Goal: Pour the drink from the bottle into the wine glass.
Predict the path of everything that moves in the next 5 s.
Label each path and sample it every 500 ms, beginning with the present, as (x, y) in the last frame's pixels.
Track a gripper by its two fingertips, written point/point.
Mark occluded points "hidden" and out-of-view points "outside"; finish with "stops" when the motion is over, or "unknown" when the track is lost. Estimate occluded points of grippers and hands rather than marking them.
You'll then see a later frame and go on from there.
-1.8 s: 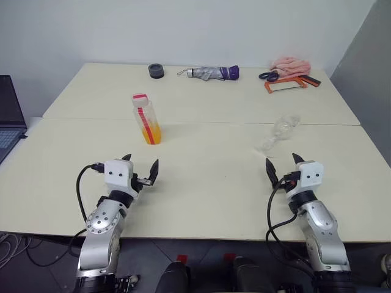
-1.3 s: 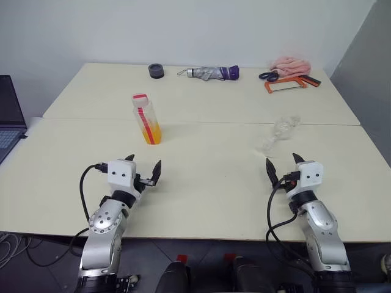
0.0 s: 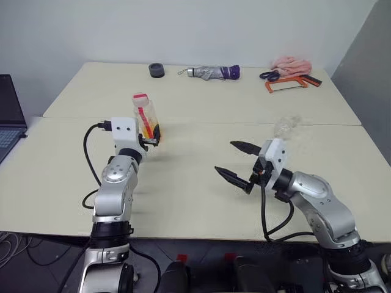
clear juice bottle with red stripe: (147, 121) (147, 121) (147, 121) (148, 120) (160, 125) (192, 141) (216, 154) (220, 156) (222, 156) (218, 153) (221, 150)
bottle cap with red stripe: (140, 99) (140, 99) (140, 99) (141, 98) (154, 103) (189, 119) (215, 133) (222, 137) (224, 137) (219, 133) (222, 131)
left gripper: (130, 121)/(158, 123) (129, 109)/(157, 111) (130, 107)/(158, 108) (135, 105)/(155, 106) (150, 108)/(168, 111) (190, 123)/(204, 131) (219, 136)/(230, 150) (225, 139)/(234, 154) (227, 139)/(235, 156) (225, 135)/(232, 151) (227, 133)/(235, 149)
right gripper: (214, 166)/(230, 142) (207, 166)/(221, 140) (204, 165)/(218, 139) (203, 164)/(218, 138) (209, 160)/(225, 134) (216, 154)/(233, 129) (214, 146)/(229, 123) (210, 139)/(222, 124) (214, 141)/(223, 125) (224, 142)/(237, 117) (210, 136)/(234, 118)

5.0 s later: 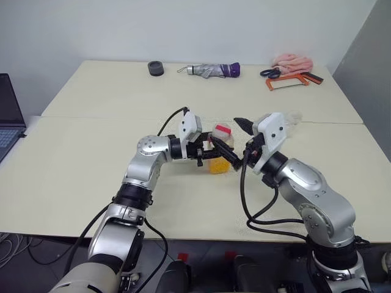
right gripper: (210, 136)/(234, 118) (205, 140)/(227, 123) (208, 133)/(223, 123) (217, 140)/(231, 121) (216, 147)/(233, 122) (208, 137)/(230, 117) (206, 135)/(222, 120) (214, 142)/(224, 123) (212, 140)/(226, 117) (206, 132)/(225, 109) (207, 137)/(225, 113)

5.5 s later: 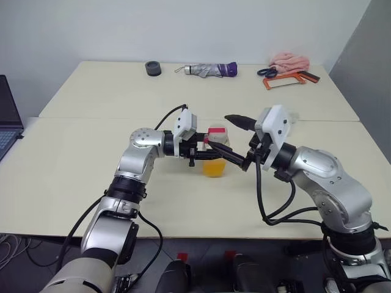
clear juice bottle with red stripe: (216, 153) (215, 153) (216, 153) (216, 153) (215, 153) (209, 151) (203, 148) (168, 129) (137, 119) (128, 118) (126, 119)
bottle cap with red stripe: (218, 132) (218, 132) (218, 133) (218, 133) (223, 137) (250, 155) (276, 173) hidden hidden hidden hidden
left gripper: (222, 136)/(228, 154) (222, 136)/(228, 154) (223, 136)/(228, 155) (223, 137)/(229, 155) (222, 137)/(228, 154) (215, 134)/(222, 150) (208, 131)/(217, 147) (165, 113)/(179, 121) (129, 104)/(145, 106) (120, 113)/(142, 115) (119, 129)/(146, 132)
right gripper: (208, 142)/(224, 117) (204, 142)/(220, 117) (204, 142)/(220, 119) (205, 140)/(217, 122) (210, 139)/(220, 127) (238, 154)/(250, 144) (265, 169)/(281, 162) (233, 165)/(251, 148) (196, 154)/(212, 132) (187, 155)/(203, 135) (190, 162)/(205, 142)

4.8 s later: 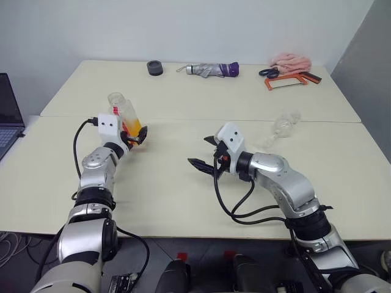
clear juice bottle with red stripe: (126, 119) (126, 119) (127, 119) (123, 120) (122, 120) (122, 120) (122, 120) (119, 121) (116, 122) (116, 123) (120, 121)
clear wine glass: (279, 131) (279, 131) (278, 131) (276, 130) (276, 130) (277, 124) (280, 103) (271, 113) (261, 123) (231, 122) (207, 128)
left gripper: (120, 123)/(147, 126) (122, 138)/(148, 142) (147, 154)/(167, 164) (196, 161)/(202, 186) (199, 163)/(202, 190) (199, 162)/(202, 190) (198, 161)/(201, 187) (189, 154)/(197, 177) (181, 146)/(192, 168) (167, 147)/(181, 167) (154, 143)/(170, 163)
right gripper: (188, 159)/(203, 139) (198, 161)/(214, 142) (234, 142)/(250, 132) (279, 130)/(282, 131) (268, 130)/(272, 132) (260, 130)/(265, 131) (267, 119)/(271, 119) (255, 126)/(260, 126) (243, 134)/(248, 133) (216, 134)/(223, 132) (198, 141)/(210, 138)

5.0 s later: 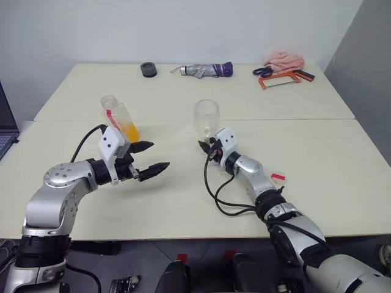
clear juice bottle with red stripe: (120, 121) (120, 121) (121, 121) (125, 120) (127, 120) (127, 120) (127, 120) (137, 114) (164, 98) (183, 88) (185, 84)
left gripper: (154, 143)/(170, 163) (155, 140)/(172, 160) (151, 138)/(169, 156) (124, 141)/(148, 150) (112, 135)/(138, 142) (112, 125)/(138, 132) (115, 118)/(138, 123) (130, 108)/(148, 114) (161, 91)/(176, 102) (183, 80)/(192, 96) (187, 75)/(190, 94)
right gripper: (198, 141)/(210, 138) (202, 153)/(217, 141) (208, 166)/(222, 147) (210, 182)/(221, 156) (206, 189)/(217, 160) (201, 183)/(212, 156) (197, 177)/(210, 150) (200, 168)/(214, 142) (210, 150)/(228, 127) (215, 137)/(237, 117) (216, 137)/(239, 119)

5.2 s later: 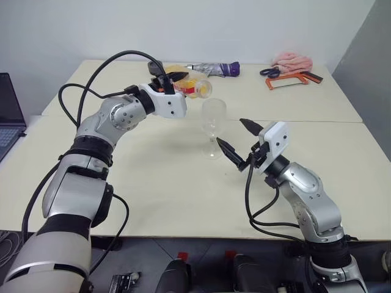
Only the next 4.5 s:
clear juice bottle with red stripe: (186, 82) (189, 79) (189, 76) (189, 74) (189, 71) (188, 68) (188, 66) (188, 65) (193, 68) (183, 74)
left gripper: (189, 73)/(189, 93) (192, 71)/(191, 91) (193, 69)/(192, 89) (194, 66)/(193, 87) (193, 64)/(192, 84) (193, 61)/(192, 81) (193, 59)/(191, 80) (193, 58)/(191, 79) (197, 60)/(196, 81) (179, 67)/(189, 81)
right gripper: (216, 137)/(239, 119) (217, 138)/(241, 119) (219, 138)/(242, 120) (217, 143)/(240, 125) (214, 147)/(236, 131) (212, 148)/(235, 131) (211, 148)/(234, 132) (210, 148)/(233, 132) (210, 148)/(233, 132) (209, 148)/(231, 130)

